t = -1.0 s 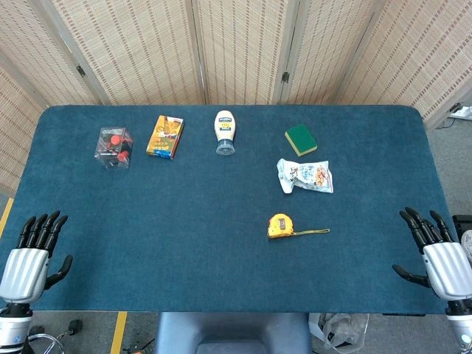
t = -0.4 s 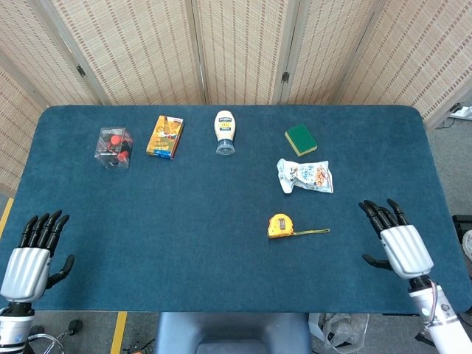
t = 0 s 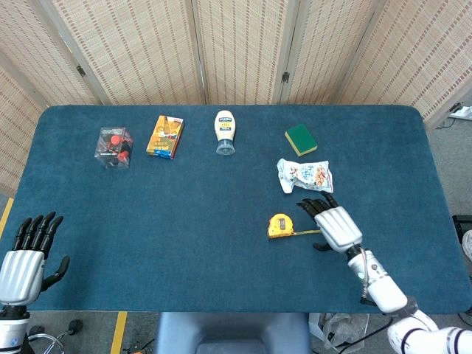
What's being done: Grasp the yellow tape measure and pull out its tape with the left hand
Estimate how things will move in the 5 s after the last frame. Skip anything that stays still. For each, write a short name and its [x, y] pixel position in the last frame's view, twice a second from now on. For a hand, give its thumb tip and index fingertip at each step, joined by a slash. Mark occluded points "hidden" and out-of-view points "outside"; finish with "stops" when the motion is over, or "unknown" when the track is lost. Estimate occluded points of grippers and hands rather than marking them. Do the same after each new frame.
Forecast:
yellow tape measure: [281, 226] [281, 226] [281, 226] [279, 223] [271, 215] [253, 208] [231, 208] [211, 213] [199, 216] [194, 216] [192, 217]
left robot hand: [67, 257]/[62, 218] [64, 257]/[58, 218] [63, 257]/[58, 218] [73, 249]/[70, 210] [103, 233]/[102, 196] [148, 223]/[145, 182] [165, 225]/[159, 180] [170, 228]/[159, 182] [175, 229]/[162, 184] [180, 230]/[166, 185] [182, 231]/[170, 186]
right robot hand: [313, 246]/[297, 204] [290, 239]/[276, 208] [282, 240]/[270, 212] [281, 236]/[271, 210] [272, 229]/[264, 203] [254, 223]/[245, 195] [232, 223]/[223, 195] [214, 227]/[204, 200] [202, 230]/[193, 203] [197, 230]/[188, 203] [194, 232]/[186, 204]

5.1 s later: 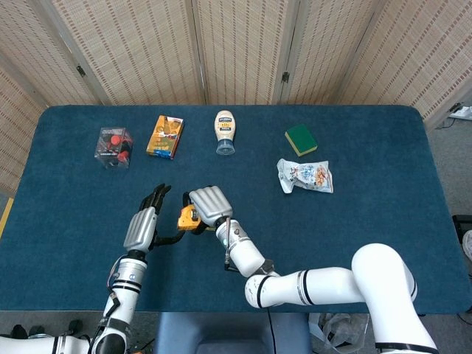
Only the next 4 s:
yellow tape measure: [191, 218] [192, 218] [192, 216] [192, 216] [195, 214] [198, 212] [201, 209] [207, 207] [232, 201]
left robot hand: [183, 231]/[170, 187] [183, 229]/[170, 186] [181, 226]/[167, 185] [177, 222]/[163, 184] [169, 217]/[161, 184] [169, 215]/[171, 201] [168, 213]/[173, 211] [164, 212]/[170, 209] [153, 209]/[158, 207]
right robot hand: [193, 232]/[185, 204] [194, 232]/[186, 204] [195, 231]/[187, 203] [192, 230]/[187, 203] [195, 229]/[190, 201] [199, 226]/[194, 198] [202, 224]/[198, 196] [208, 221]/[204, 194] [233, 216]/[229, 188]

